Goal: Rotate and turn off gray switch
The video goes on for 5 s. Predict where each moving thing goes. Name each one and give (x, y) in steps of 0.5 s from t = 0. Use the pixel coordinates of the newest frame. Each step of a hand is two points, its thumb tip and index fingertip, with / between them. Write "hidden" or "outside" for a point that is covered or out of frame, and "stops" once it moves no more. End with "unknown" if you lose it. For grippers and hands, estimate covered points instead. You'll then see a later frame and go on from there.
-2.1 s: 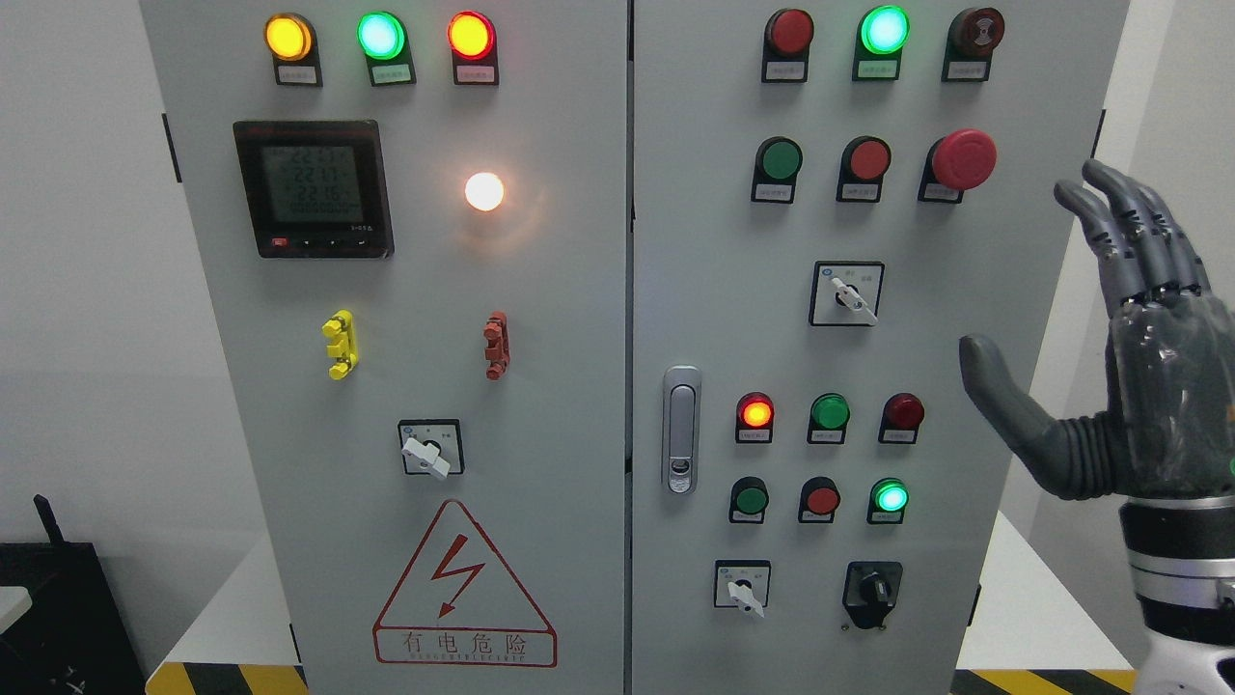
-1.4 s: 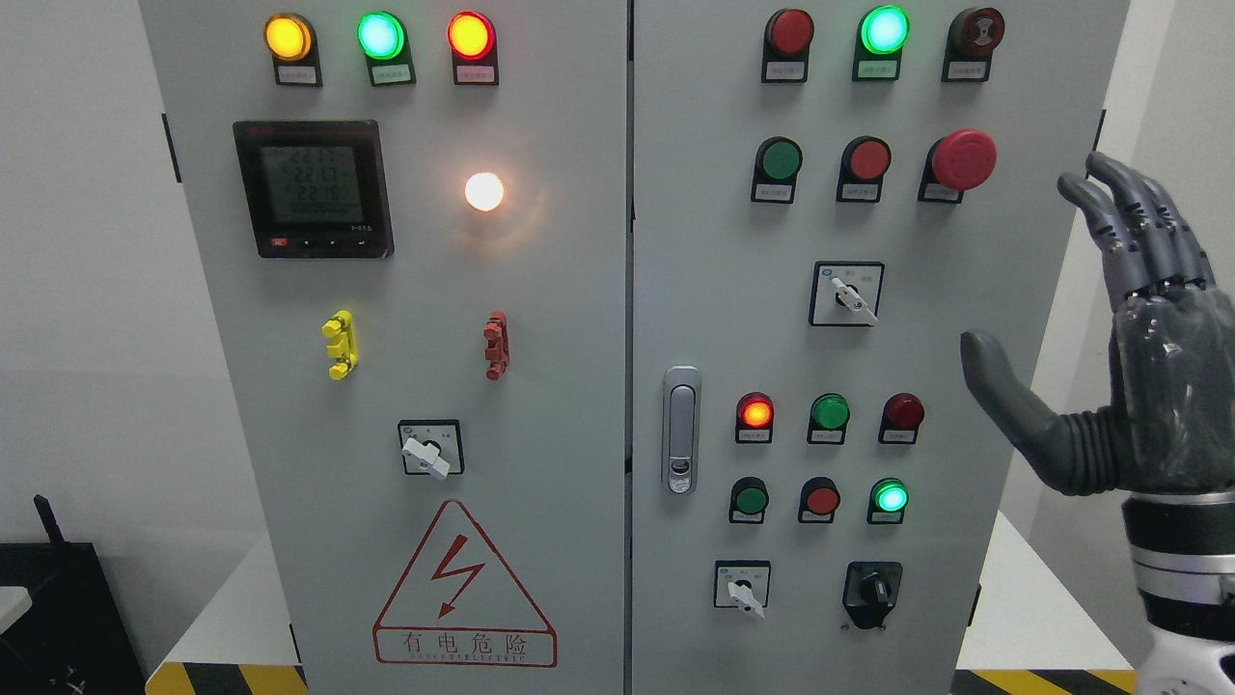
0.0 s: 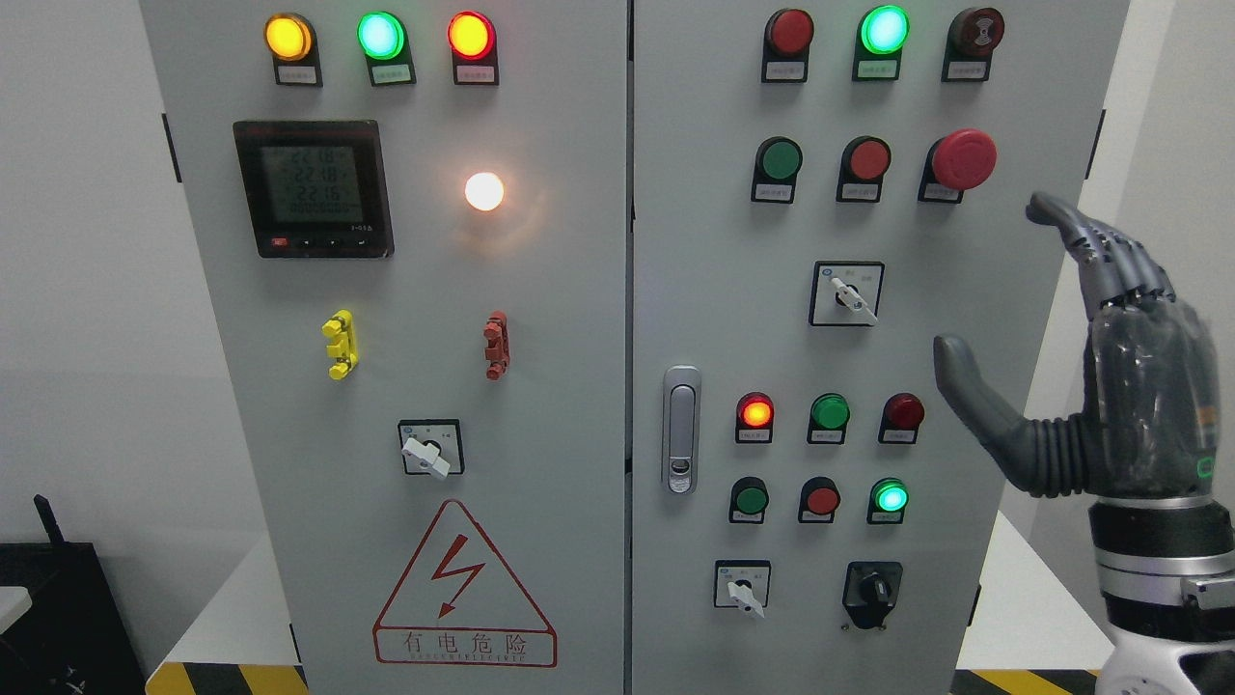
dark gray robot hand: (947, 344)/(1032, 210) (907, 355)/(971, 272) (887, 354)/(947, 302) (868, 336)/(924, 303) (853, 322)/(906, 302) (847, 317)/(899, 303) (844, 314)/(896, 304) (841, 312)/(893, 305) (837, 311)/(890, 305) (841, 305)/(884, 309) (837, 305)/(880, 311)

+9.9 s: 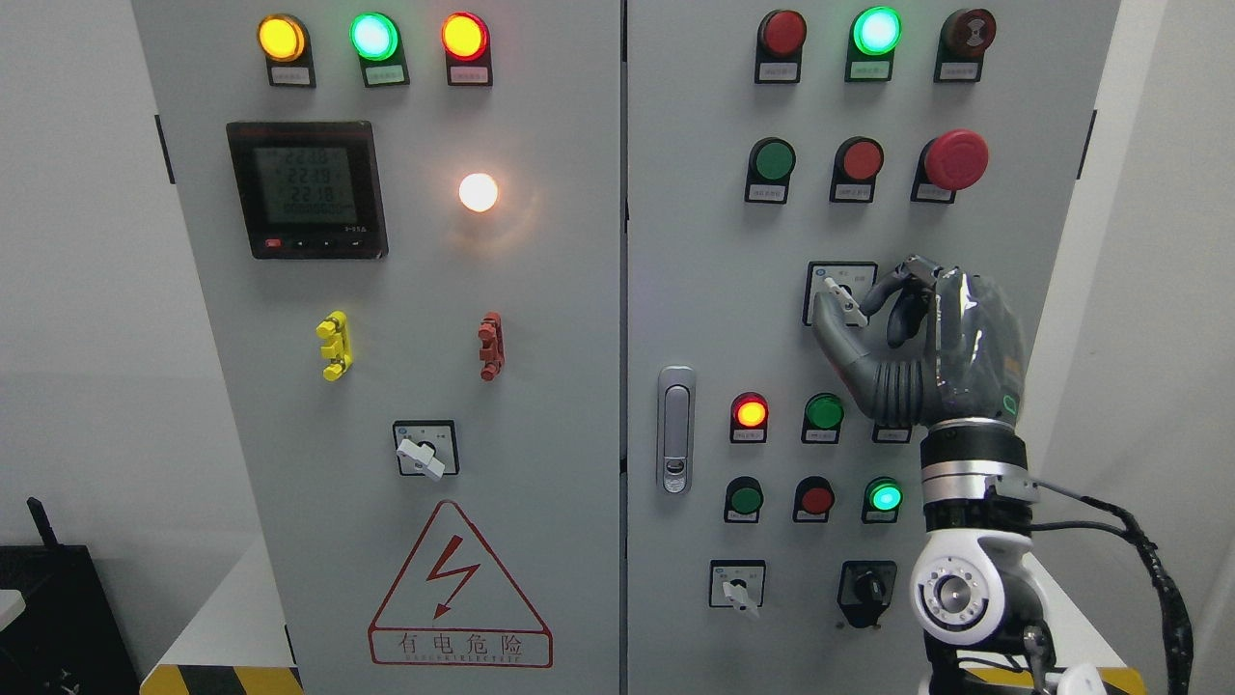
dark gray robot hand: (820, 299)/(861, 307) (820, 297)/(859, 309) (818, 297)/(857, 311) (820, 295)/(857, 313) (822, 293)/(857, 315) (827, 292)/(860, 318) (832, 291)/(861, 319) (841, 286)/(872, 317) (832, 293)/(866, 319) (826, 295)/(864, 320) (838, 295)/(877, 318)

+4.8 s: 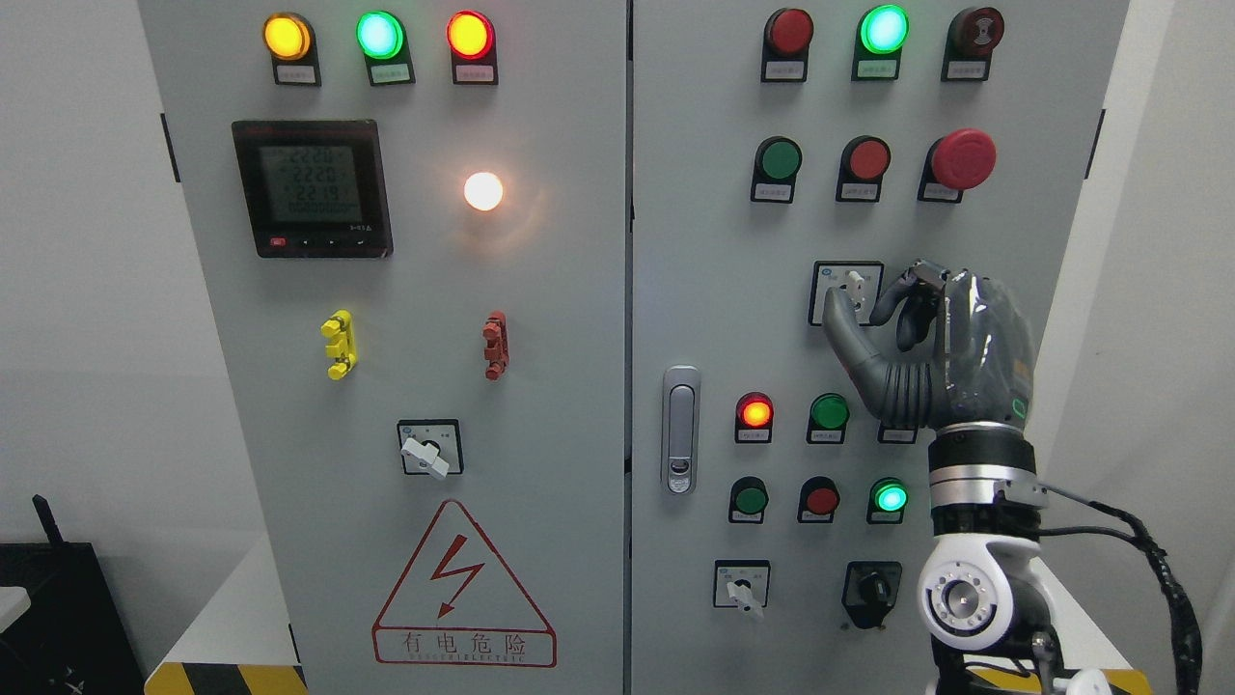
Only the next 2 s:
dark gray robot hand: (836, 295)/(874, 319) (842, 294)/(881, 317) (847, 331)/(886, 320) (849, 406)/(889, 337) (849, 438)/(893, 353)

